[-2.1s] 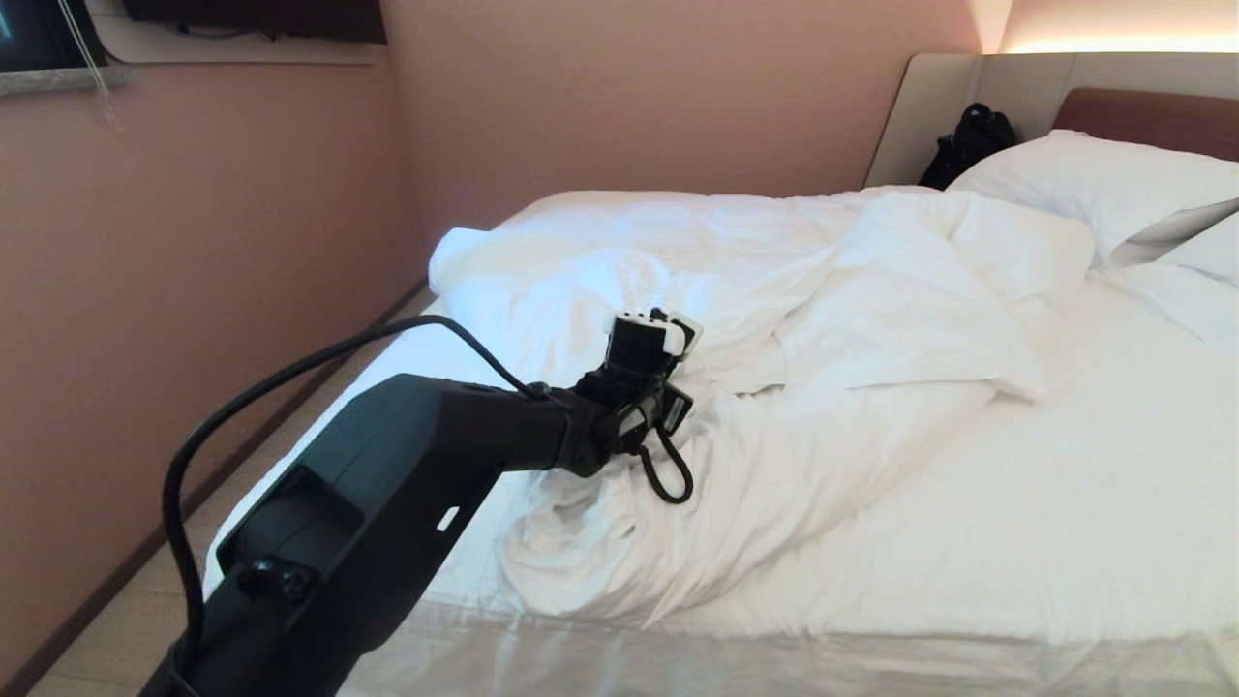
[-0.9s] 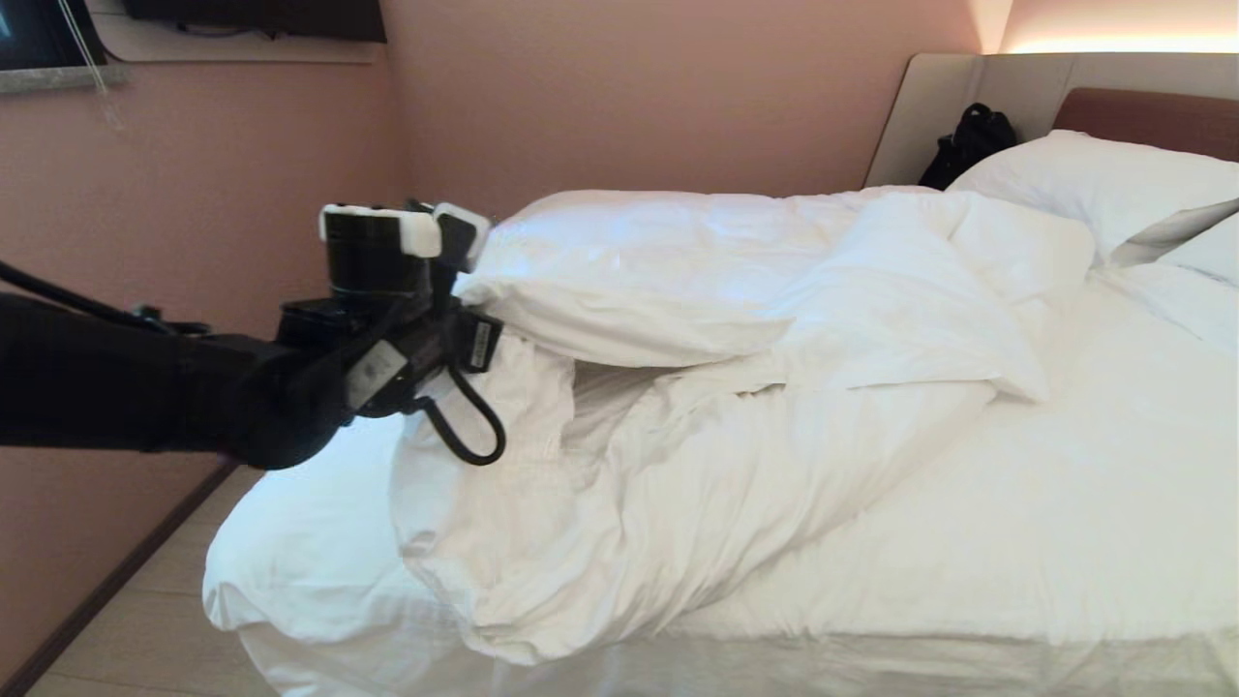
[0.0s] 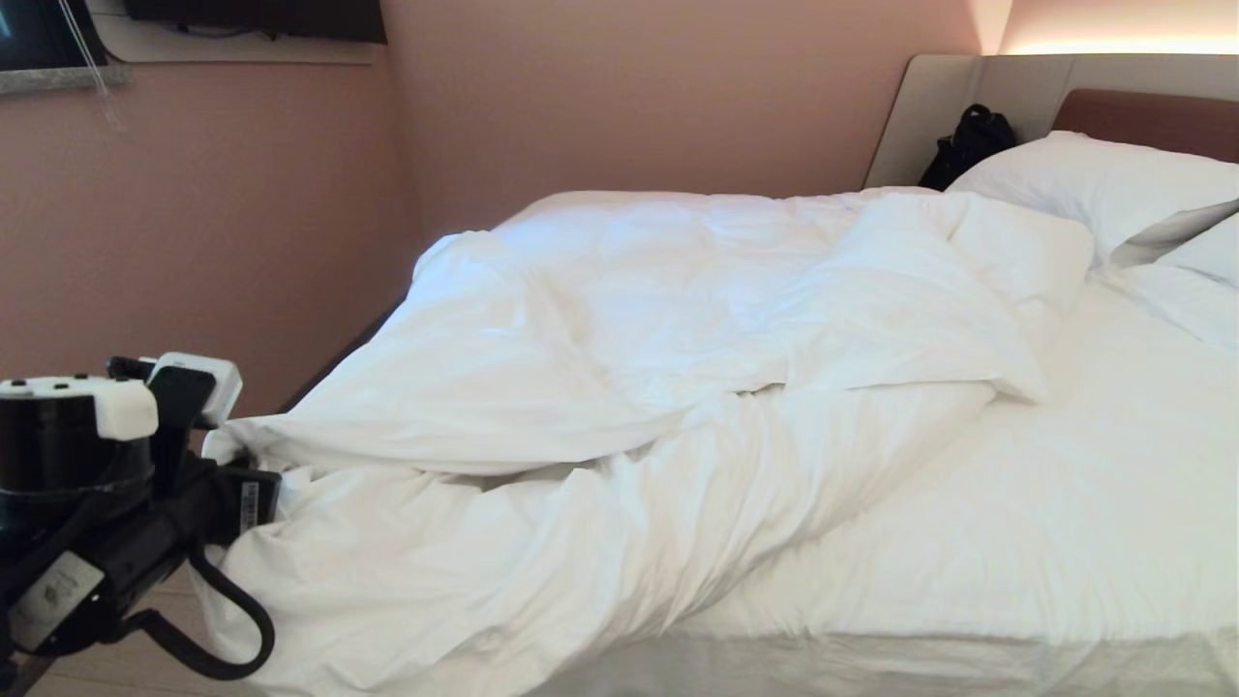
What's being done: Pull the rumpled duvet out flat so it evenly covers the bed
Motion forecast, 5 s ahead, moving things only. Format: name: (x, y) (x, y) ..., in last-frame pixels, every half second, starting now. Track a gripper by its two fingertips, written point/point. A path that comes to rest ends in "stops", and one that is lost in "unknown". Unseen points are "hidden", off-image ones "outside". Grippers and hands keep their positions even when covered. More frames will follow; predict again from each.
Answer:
robot's left gripper: (239, 457)/(246, 458) (257, 609)/(263, 610) (260, 694)/(270, 695) (247, 652)/(320, 670) (181, 460)/(299, 476) (174, 274)/(257, 285) (375, 274)/(377, 274) (445, 336)/(447, 336) (520, 434)/(522, 435) (527, 460)/(528, 462) (520, 450)/(551, 500)

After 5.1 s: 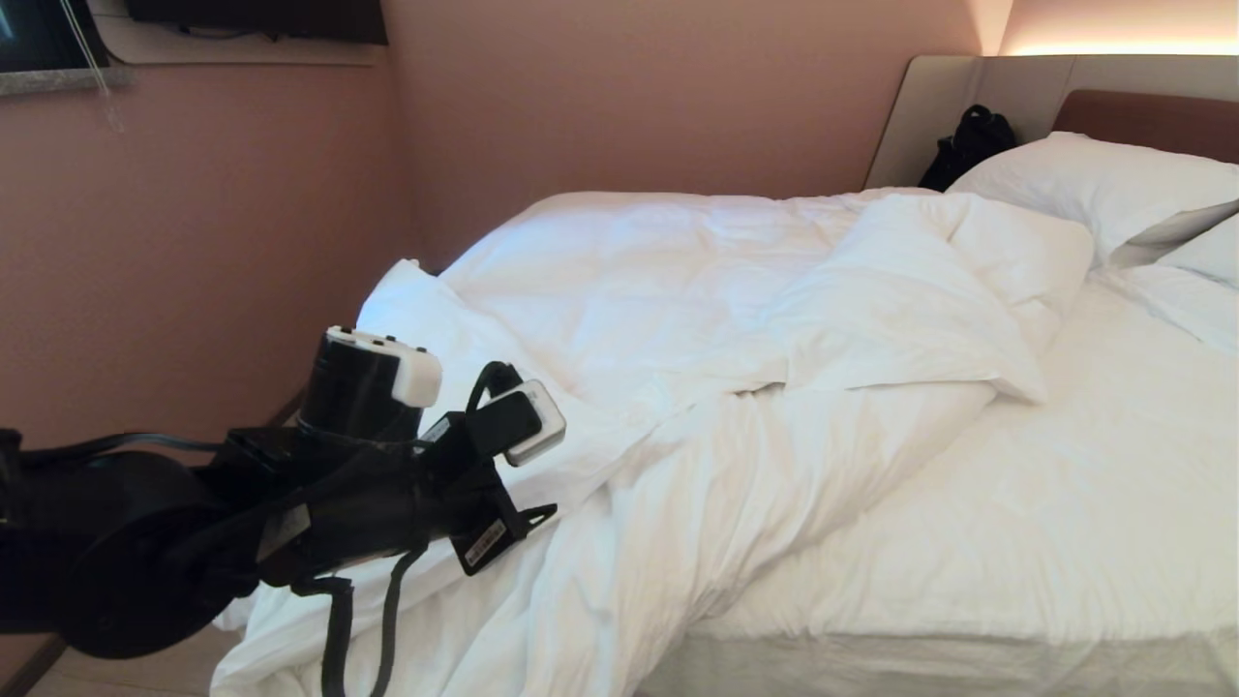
white duvet: (614, 432) (614, 432) (614, 432) (614, 432) (614, 432) (614, 432) (613, 431) (577, 419) (517, 418) (469, 431) (472, 435)
robot's left gripper: (519, 441)/(555, 503) (543, 441)/(585, 517) (553, 443)/(596, 520) (538, 422)/(586, 493) (536, 422)/(583, 487) (550, 426)/(559, 436) (532, 405)/(534, 407) (390, 297)/(394, 299) (24, 212)/(31, 212) outside outside

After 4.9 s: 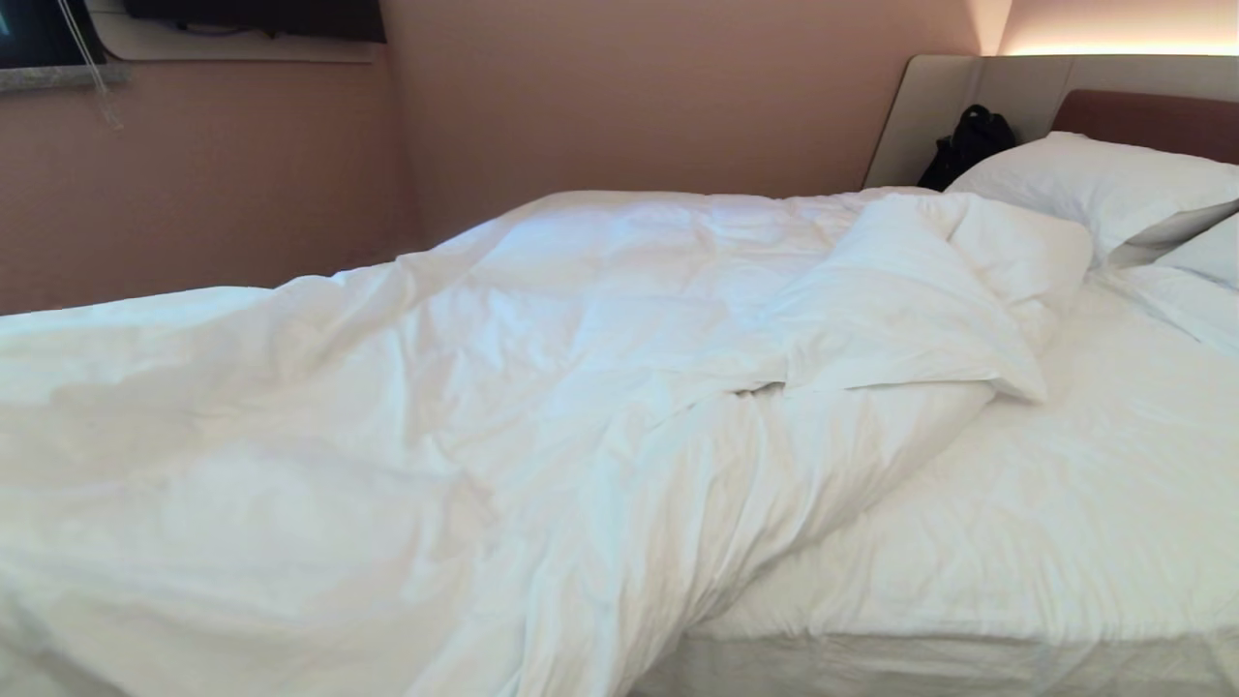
white duvet: (470, 434) (481, 443) (502, 446) (586, 437) stops

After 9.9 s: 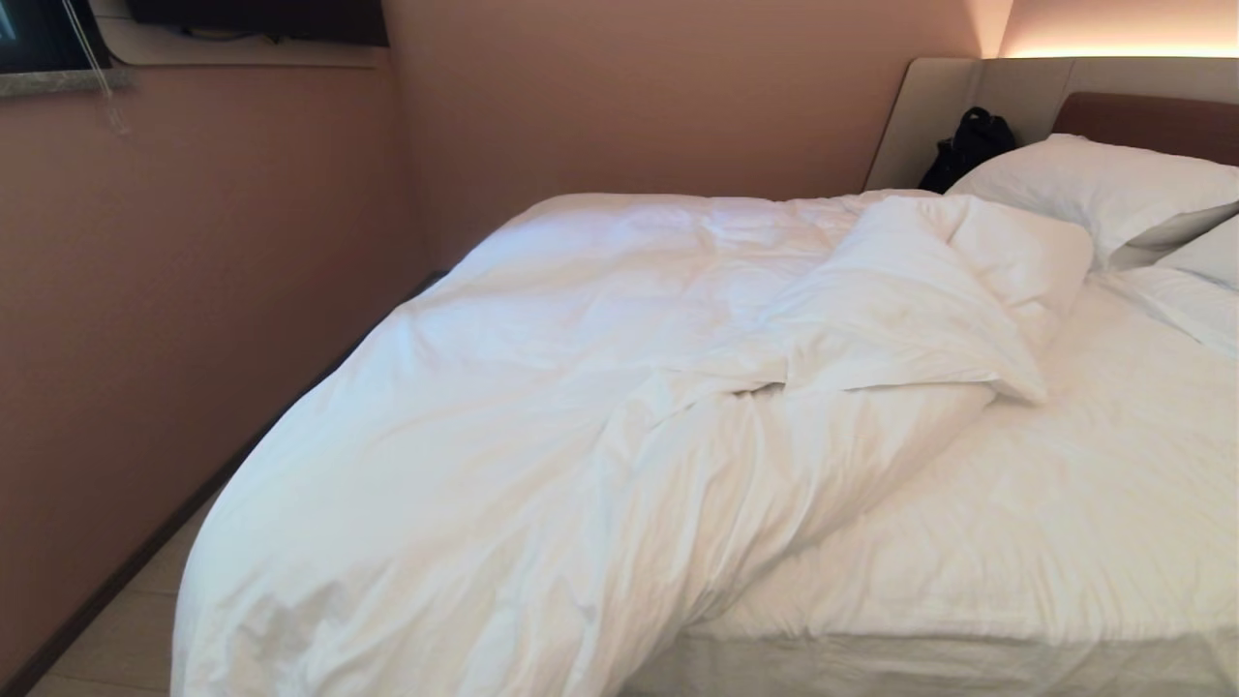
white duvet: (592, 436) (592, 436) (592, 436) (592, 436) (591, 424) (591, 424) (538, 420) (477, 416) (420, 410) (382, 400) (363, 388)

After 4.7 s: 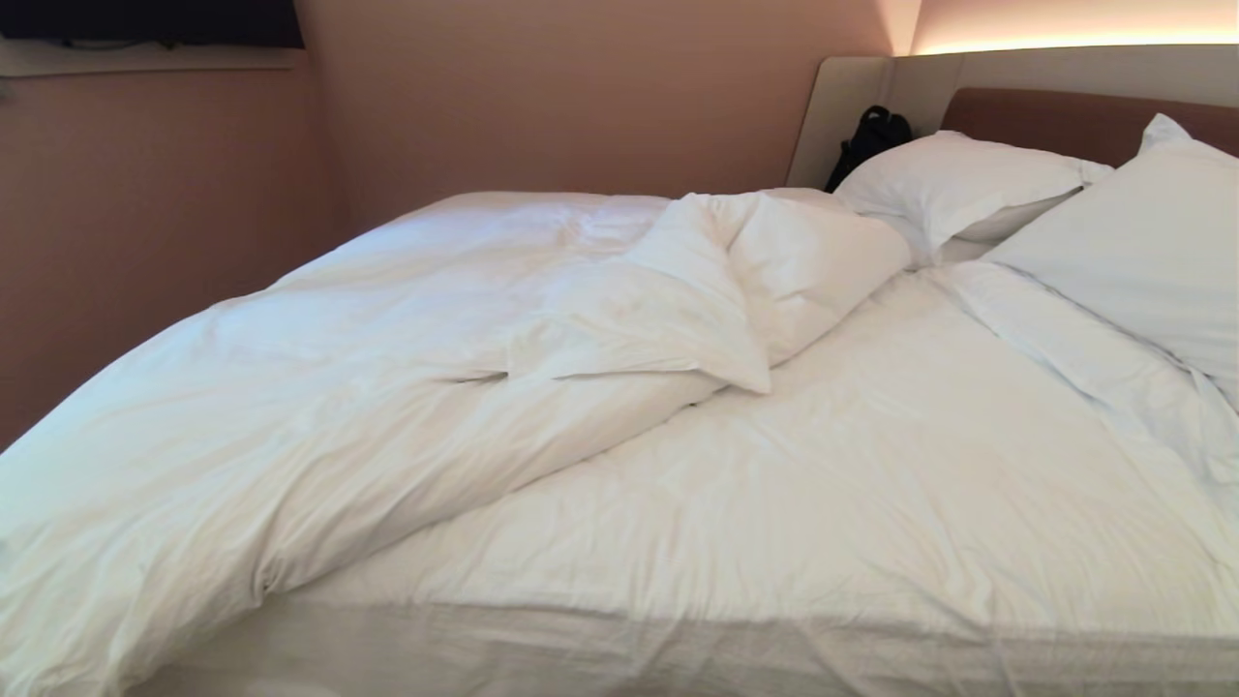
white duvet: (372, 393) (355, 384) (347, 376) stops
robot's left gripper: outside outside outside outside outside outside outside outside (126, 469)/(129, 469) (283, 363)/(286, 363) (323, 366)/(325, 365)

